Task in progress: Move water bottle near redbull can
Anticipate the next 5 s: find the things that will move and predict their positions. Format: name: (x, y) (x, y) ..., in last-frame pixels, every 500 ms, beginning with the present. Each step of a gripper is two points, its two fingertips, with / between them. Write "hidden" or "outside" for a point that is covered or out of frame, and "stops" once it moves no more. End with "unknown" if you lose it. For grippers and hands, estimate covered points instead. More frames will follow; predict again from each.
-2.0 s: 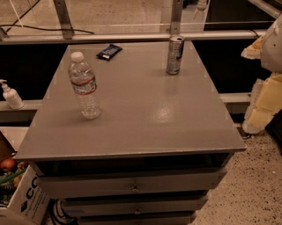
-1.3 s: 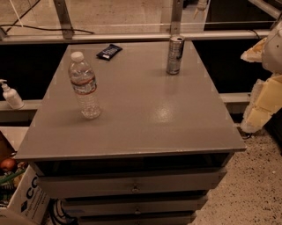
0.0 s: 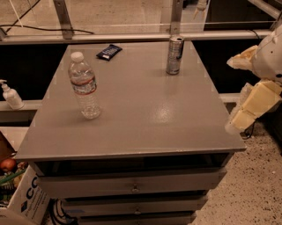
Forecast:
robot gripper: (230, 129)/(227, 62) (206, 129)/(209, 62) (174, 129)/(183, 62) (151, 132)/(164, 70) (151, 133)/(165, 70) (130, 135)/(152, 78) (106, 133)/(135, 82) (90, 122)/(123, 76) (77, 109)/(111, 65) (70, 105)/(106, 63) (63, 101)/(100, 62)

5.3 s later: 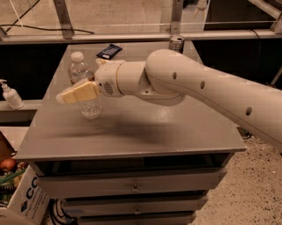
clear plastic water bottle: (85, 86) (85, 86) (85, 84) (86, 84) (85, 84) (92, 79) (106, 70) (117, 70) (128, 70) (143, 69) (165, 64)
robot gripper: (59, 99)/(97, 60) (59, 97)/(93, 62) (63, 88)/(86, 66) (66, 85)/(85, 68) (67, 84)/(84, 69) (74, 80)/(90, 64) (88, 72)/(105, 55) (99, 71)/(116, 54) (110, 71)/(127, 54) (126, 70)/(142, 53) (149, 65)/(167, 50)

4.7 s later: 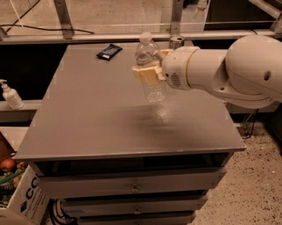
clear plastic water bottle: (151, 68) (169, 62) (181, 54) (183, 53) (187, 49) (192, 48) (193, 50) (192, 53) (190, 55) stops
robot gripper: (133, 69)/(150, 53) (153, 61)/(173, 48) (166, 51)/(188, 41) (168, 50)/(189, 40) (172, 46)/(193, 37) (177, 44)/(198, 36) (179, 46)/(199, 38) (178, 49)/(197, 40) (177, 52)/(195, 43) stops

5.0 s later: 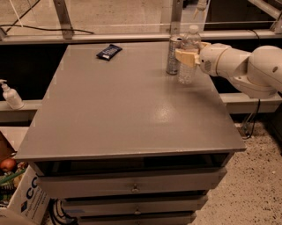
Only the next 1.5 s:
robot gripper: (176, 52)/(194, 43) (170, 59)/(199, 42) (167, 65)/(206, 41) (186, 64)/(224, 38)

